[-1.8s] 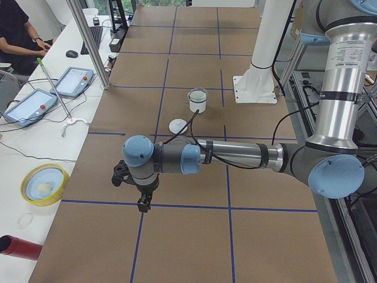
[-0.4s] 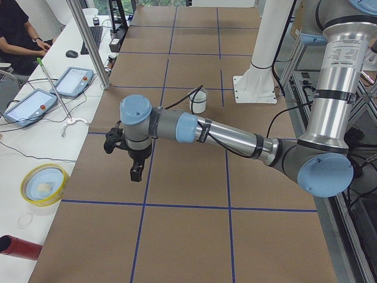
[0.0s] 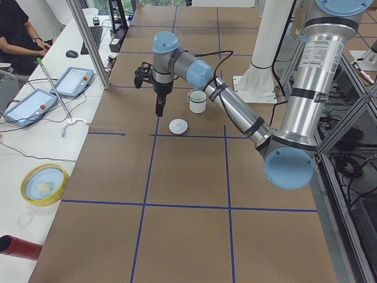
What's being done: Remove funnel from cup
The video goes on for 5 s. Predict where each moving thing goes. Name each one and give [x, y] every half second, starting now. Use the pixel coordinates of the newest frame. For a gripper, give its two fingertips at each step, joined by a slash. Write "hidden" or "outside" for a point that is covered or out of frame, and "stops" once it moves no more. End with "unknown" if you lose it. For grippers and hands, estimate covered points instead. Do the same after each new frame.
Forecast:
clear funnel: [198, 96] [198, 96] [198, 96] [198, 96] [197, 96] [196, 96] [187, 88] [178, 81] [166, 77] [147, 83] [138, 90]
robot's left gripper: [157, 120]/[161, 104] [177, 95]/[179, 82] [190, 90]/[191, 79] [195, 91]/[197, 82] [195, 93]/[196, 84] [195, 92]/[196, 90] [196, 87]/[196, 86] [182, 74]/[182, 73] [154, 67]/[154, 67] [135, 77]/[135, 76] [132, 84]/[132, 84]

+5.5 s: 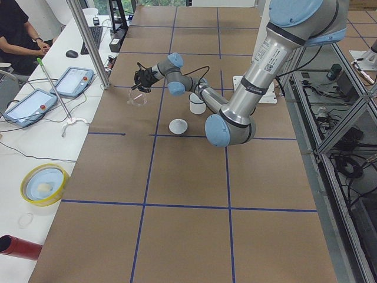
clear funnel: [138, 97] [139, 106] [141, 113] stops
robot's left gripper: [131, 94]/[131, 93] [134, 104]/[134, 103] [139, 106]/[137, 103] [145, 104]/[140, 92] [156, 100]/[152, 87] [167, 113]/[166, 101] [173, 124]/[172, 113] [179, 129]/[179, 118] [180, 126]/[180, 119] stops

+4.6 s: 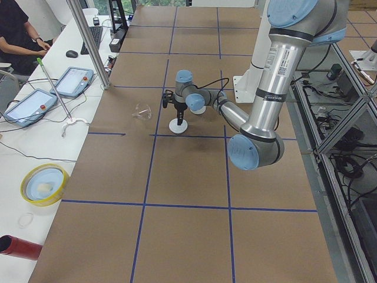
white round lid: [178, 126] [178, 126] [178, 126] [178, 126] [178, 126] [178, 126] [178, 120] [178, 106] [178, 92] [186, 87] [191, 88]
robot's left gripper: [179, 125]/[179, 118] [178, 126]/[178, 119] [177, 126]/[177, 120] [176, 126]/[177, 120] [177, 126]/[177, 120] [177, 126]/[177, 121] [178, 121]/[178, 117] [172, 106]/[172, 102] [176, 88]/[175, 83] [189, 85]/[187, 82] [194, 86]/[193, 83]

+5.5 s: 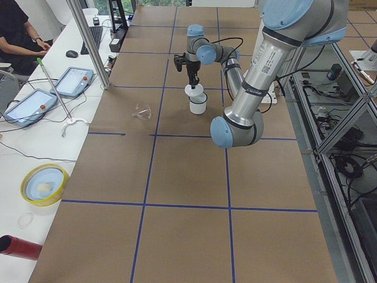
white round lid: [194, 90] [194, 91] [194, 92] [195, 94] [196, 94] stops
robot's left gripper: [193, 89]/[191, 85] [193, 91]/[191, 87] [193, 92]/[191, 88] [194, 93]/[192, 89] [196, 94]/[194, 90] [197, 94]/[195, 90] [197, 94]/[195, 90] [197, 95]/[195, 89] [198, 95]/[194, 86] [190, 91]/[186, 80] [167, 94]/[168, 83]

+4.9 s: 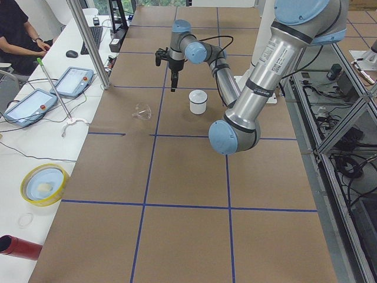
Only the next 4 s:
robot's left gripper: [174, 91]/[174, 81] [148, 107]/[152, 96] [130, 143]/[138, 128] [137, 189]/[145, 170] [160, 207]/[165, 186] [161, 211]/[165, 189] [162, 214]/[167, 192] stops

